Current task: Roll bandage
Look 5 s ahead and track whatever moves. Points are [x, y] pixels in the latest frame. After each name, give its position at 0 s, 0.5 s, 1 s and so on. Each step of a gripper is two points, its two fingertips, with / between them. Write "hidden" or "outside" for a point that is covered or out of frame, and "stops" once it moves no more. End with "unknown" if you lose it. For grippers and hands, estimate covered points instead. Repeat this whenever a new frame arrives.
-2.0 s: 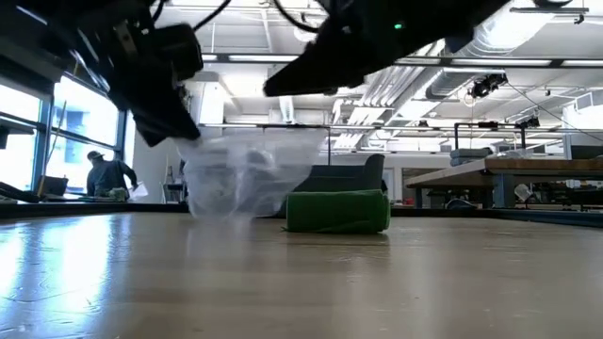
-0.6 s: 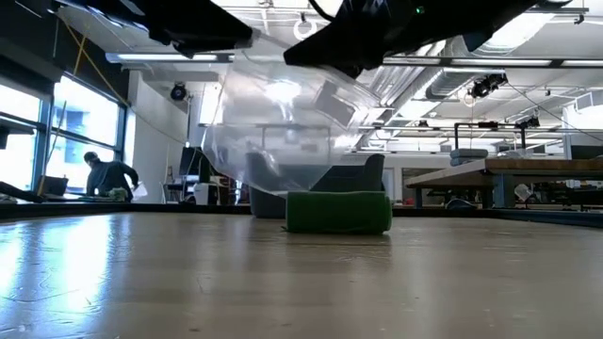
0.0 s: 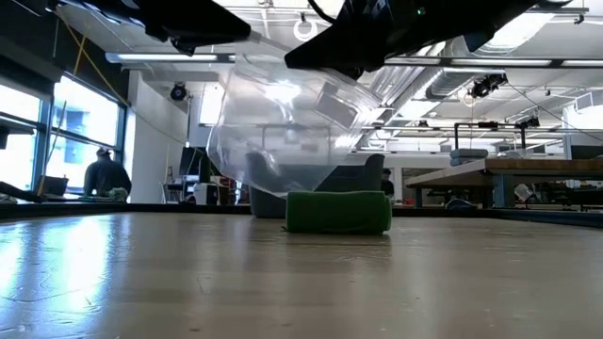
clear plastic zip bag: [285, 117] [287, 117] [289, 117] [288, 116] [279, 112] [277, 106] [283, 101] [279, 96] [278, 94] [275, 94] [272, 94]
robot's left gripper: [252, 36]/[251, 33] [260, 47]/[260, 46] [252, 48]/[250, 44] [249, 39]/[248, 37] [256, 42]/[256, 42] [255, 27]/[255, 27] [256, 17]/[256, 17] [244, 9]/[244, 9] [235, 3]/[235, 3] stops
robot's right gripper: [285, 63]/[285, 63] [285, 63]/[285, 63] [285, 59]/[285, 59] [285, 60]/[285, 60] [285, 60]/[285, 60] [270, 27]/[272, 37] [252, 8]/[253, 11] [275, 22]/[275, 23] [342, 39]/[341, 40] [358, 44]/[353, 50] [312, 0]/[309, 12]

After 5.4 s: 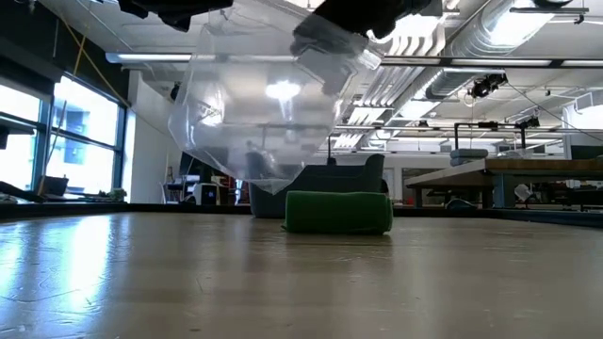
clear plastic zip bag: [269, 94] [268, 94] [267, 94] [264, 95] [268, 96] [264, 97] [265, 98] [261, 101] [251, 103] [253, 105] [261, 115]
robot's left gripper: outside [233, 1]/[233, 1] [233, 2]/[233, 2] [235, 6]/[235, 6] [236, 6]/[236, 6] [235, 6]/[235, 6] [235, 8]/[235, 8] [234, 11]/[234, 11] [235, 6]/[235, 6] [239, 17]/[237, 10] [258, 24]/[260, 17]
robot's right gripper: [294, 34]/[291, 46] [300, 36]/[300, 43] [293, 38]/[292, 52] [294, 11]/[289, 30] [290, 10]/[288, 29] [287, 20]/[286, 38] [284, 17]/[280, 35] [291, 33]/[290, 46] [287, 67]/[285, 76] [296, 98]/[296, 98] [301, 116]/[301, 116]

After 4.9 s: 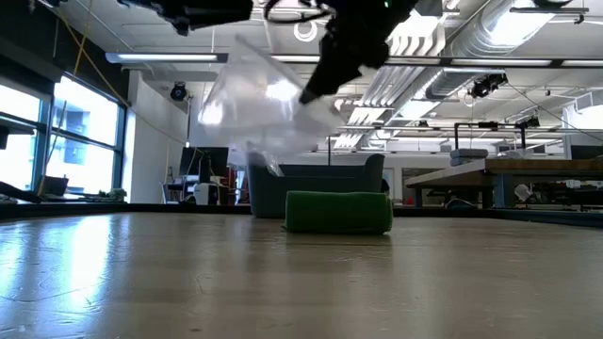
clear plastic zip bag: [264, 106] [248, 150] [232, 126] [258, 150] [249, 146] [258, 138] [267, 130] [265, 160] [270, 163] [261, 168] [244, 174]
robot's left gripper: [250, 13]/[253, 6] [272, 64]/[273, 59] [262, 104]/[263, 102] [269, 77]/[270, 74] [276, 71]/[277, 68] [261, 106]/[261, 107] [257, 109]/[257, 112] [259, 118]/[260, 120] [244, 139]/[245, 141] [229, 153]/[229, 153] [211, 157]/[211, 157]
robot's right gripper: [302, 93]/[302, 93] [291, 131]/[291, 131] [279, 100]/[279, 100] [301, 115]/[301, 115] [291, 112]/[291, 112] [280, 99]/[280, 99] [280, 105]/[280, 105] [281, 135]/[281, 135] [280, 134]/[280, 134] [286, 129]/[287, 128] [370, 150]/[363, 152]

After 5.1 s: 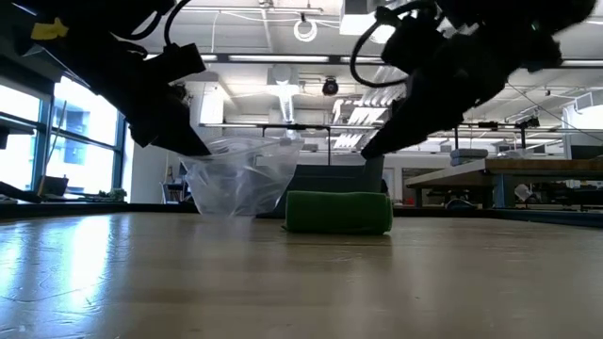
clear plastic zip bag: [240, 175] [240, 176] [240, 164] [240, 152] [239, 139] [240, 137] [232, 119] [229, 108] [253, 127] [275, 145] [243, 121]
green rolled bandage: [339, 212] [329, 213] [316, 184] [304, 156] [291, 127] [290, 128] [286, 121] [276, 112] [281, 117] [282, 127] [260, 133]
robot's left gripper: [211, 157]/[211, 157] [211, 159]/[211, 159] [220, 154]/[220, 154] [243, 139]/[243, 139] [254, 118]/[254, 118] [255, 116]/[255, 116] [265, 106]/[265, 106] [278, 89]/[278, 89] [264, 119]/[264, 119] [270, 108]/[270, 108] [276, 86]/[276, 86]
robot's right gripper: [368, 150]/[362, 155] [350, 219]/[347, 214] [334, 164]/[334, 164] [298, 101]/[299, 103] [307, 128]/[308, 129] [305, 127]/[306, 128] [296, 116]/[298, 118] [288, 106]/[292, 108] [292, 97]/[300, 112] [289, 40]/[290, 49] [281, 113]/[281, 113]

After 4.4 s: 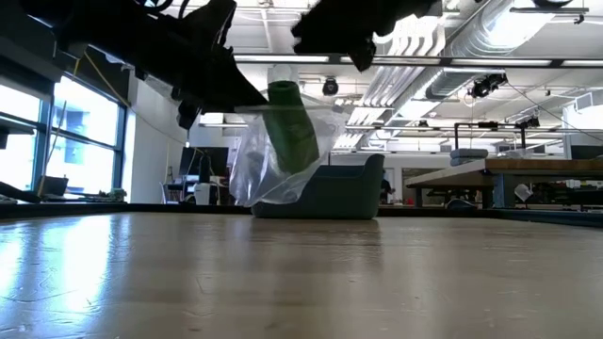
clear plastic zip bag: [285, 153] [231, 115] [294, 146] [292, 138] [300, 152] [299, 151] [302, 143] [301, 124] [305, 127] [307, 130] [302, 128]
green rolled bandage: [290, 127] [249, 127] [303, 158] [306, 157] [312, 171] [309, 171] [318, 163] [317, 141] stops
robot's left gripper: [269, 110]/[269, 110] [277, 84]/[277, 84] [274, 94]/[274, 94] [280, 77]/[280, 77] [268, 106]/[268, 106] [267, 106]/[267, 106] [265, 99]/[265, 96] [289, 39]/[288, 18] [336, 66]/[345, 65] [332, 76]/[335, 75] [328, 64]/[329, 63]
robot's right gripper: [295, 48]/[297, 61] [282, 112]/[282, 113] [287, 77]/[287, 77] [289, 107]/[289, 107] [355, 72]/[354, 72] [355, 106]/[350, 105] [353, 88]/[353, 88] [355, 67]/[355, 67] [351, 66]/[351, 66] [358, 73]/[358, 73] [353, 65]/[353, 65]

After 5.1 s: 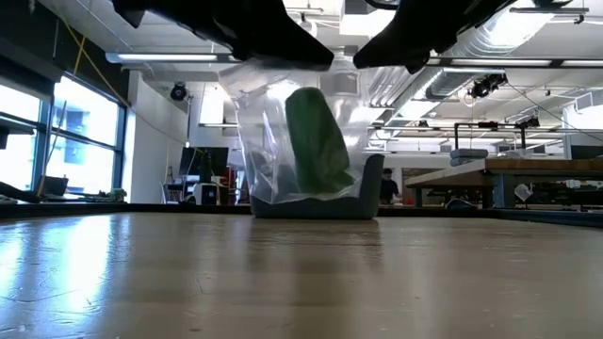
clear plastic zip bag: [301, 128] [299, 127] [294, 131] [292, 135] [294, 136] [303, 139] [308, 141] [304, 140] [305, 140] [309, 134] [315, 125]
green rolled bandage: [318, 141] [316, 140] [312, 145] [310, 149] [312, 149] [323, 156] [326, 160] [319, 157] [316, 156] [319, 150] [328, 141]
robot's left gripper: [329, 66]/[331, 62] [333, 60]/[333, 58] [330, 65]/[330, 65] [329, 69]/[329, 69] [329, 68]/[329, 68] [329, 68]/[329, 68] [335, 73]/[337, 67] [347, 63]/[349, 61] [332, 81]/[333, 80] [271, 73]/[270, 72] [273, 62]/[269, 57]
robot's right gripper: [352, 64]/[352, 64] [352, 64]/[352, 64] [353, 60]/[352, 63] [338, 56]/[338, 57] [339, 45]/[338, 50] [343, 58]/[342, 60] [345, 60]/[345, 60] [345, 59]/[345, 59] [355, 71]/[355, 71] [366, 63]/[366, 63] [369, 47]/[369, 47]

